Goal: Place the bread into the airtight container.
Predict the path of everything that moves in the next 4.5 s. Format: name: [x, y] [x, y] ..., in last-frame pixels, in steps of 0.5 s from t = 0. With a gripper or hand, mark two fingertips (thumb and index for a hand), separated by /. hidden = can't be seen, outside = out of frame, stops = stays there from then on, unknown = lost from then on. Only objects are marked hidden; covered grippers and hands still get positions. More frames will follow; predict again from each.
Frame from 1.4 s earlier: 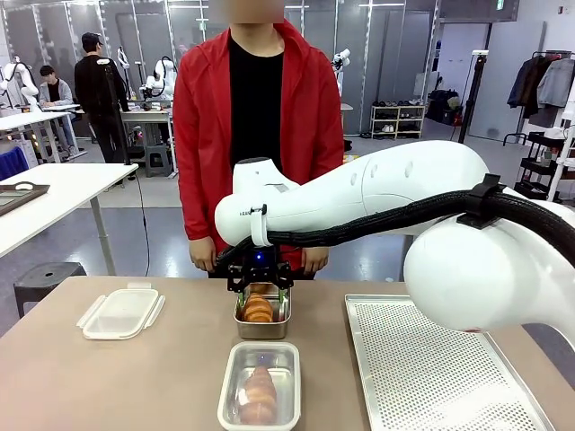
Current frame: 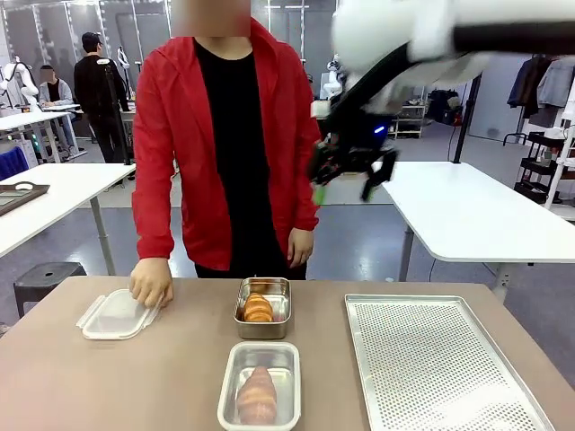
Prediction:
translucent plastic container lid: [119, 312] [200, 274] [255, 289] [263, 298] stops
human hand on the left: [165, 303]/[150, 306] [190, 247]/[175, 258] [229, 273]/[216, 282] [242, 288]/[230, 299] [242, 297]/[229, 314] [256, 313]/[252, 328] [233, 285]/[230, 301] [204, 263]/[204, 272] [204, 271]/[201, 278] [232, 273]/[229, 278]
human hand on the right: [289, 259]/[293, 267] [286, 246]/[282, 264] [292, 278]/[300, 289] [290, 286]/[300, 303] [283, 285]/[293, 302] [265, 278]/[266, 294] [274, 243]/[274, 257] [335, 253]/[334, 260] [315, 264]/[316, 270] [302, 277]/[306, 283]
robot's right gripper: [365, 202]/[321, 202] [526, 142]/[480, 151] outside outside stops

